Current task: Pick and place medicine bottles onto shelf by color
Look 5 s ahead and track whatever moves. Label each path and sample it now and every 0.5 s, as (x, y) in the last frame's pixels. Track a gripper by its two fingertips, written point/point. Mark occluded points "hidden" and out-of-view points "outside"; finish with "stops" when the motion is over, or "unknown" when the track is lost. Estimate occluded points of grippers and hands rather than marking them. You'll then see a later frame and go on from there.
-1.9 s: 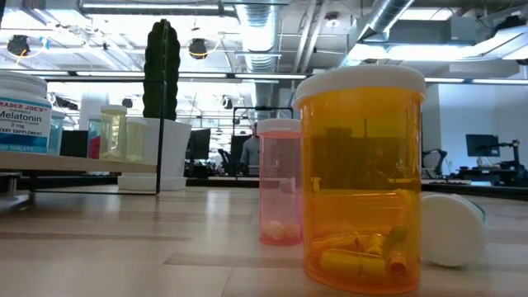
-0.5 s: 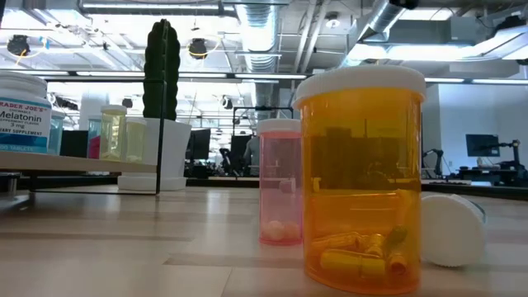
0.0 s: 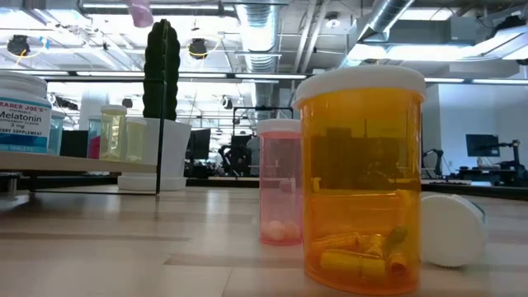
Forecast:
robot's left gripper: (132, 5)/outside outside outside outside outside outside outside outside (139, 11)/outside (169, 8)/outside outside
robot's right gripper: outside outside/(411, 6) outside/(398, 26) (393, 14)/(387, 40) (391, 14)/(385, 39) (392, 14)/(386, 40) (394, 14)/(388, 40) (384, 32)/(380, 51) (343, 53)/(348, 70) (306, 116)/(320, 128) (286, 156)/(302, 166)

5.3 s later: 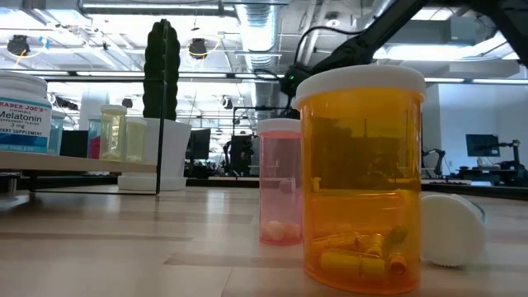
robot's right gripper: (280, 170)/(296, 176) (281, 187)/(294, 191) (286, 175)/(292, 177) (284, 33)/(288, 42) outside outside outside outside outside outside outside

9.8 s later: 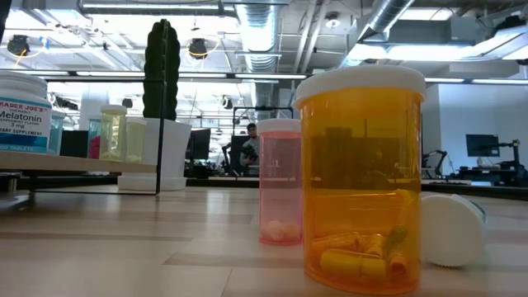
robot's right gripper: outside outside outside outside outside outside outside outside outside/(369, 12) (349, 8)/(349, 35) (349, 7)/(349, 34)

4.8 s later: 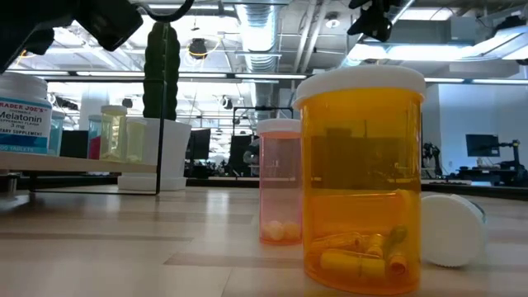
pink pill bottle: (280, 182) (280, 182) (280, 182) (280, 182) (280, 182) (280, 182) (280, 182) (276, 182) (268, 182) (260, 182) (257, 181)
green pill bottle: (450, 229) (450, 229) (450, 229) (450, 229) (450, 229) (450, 229) (450, 229) (450, 211) (449, 180) (448, 149) hidden
purple pill bottle: (362, 213) (362, 213) (362, 213) (362, 213) (362, 213) (362, 213) (362, 213) (355, 213) (343, 213) (331, 213) (327, 213)
robot's left gripper: outside outside outside/(1, 68) (133, 36)/(157, 17) outside outside outside outside outside outside outside
robot's right gripper: (349, 7)/(349, 34) (349, 7)/(349, 34) outside/(353, 26) outside outside/(412, 16) outside outside/(449, 114) (521, 226)/(412, 215) (510, 239)/(420, 232) (502, 226)/(459, 225) (500, 14)/(461, 41)

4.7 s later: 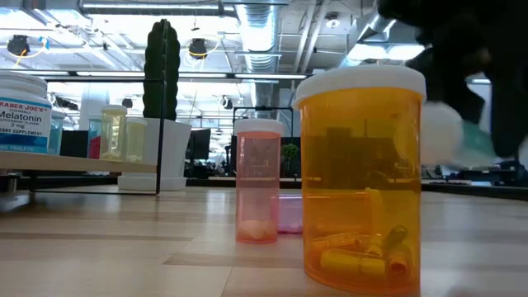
robot's right gripper: (514, 155)/(467, 164) outside outside outside outside outside outside outside outside outside outside

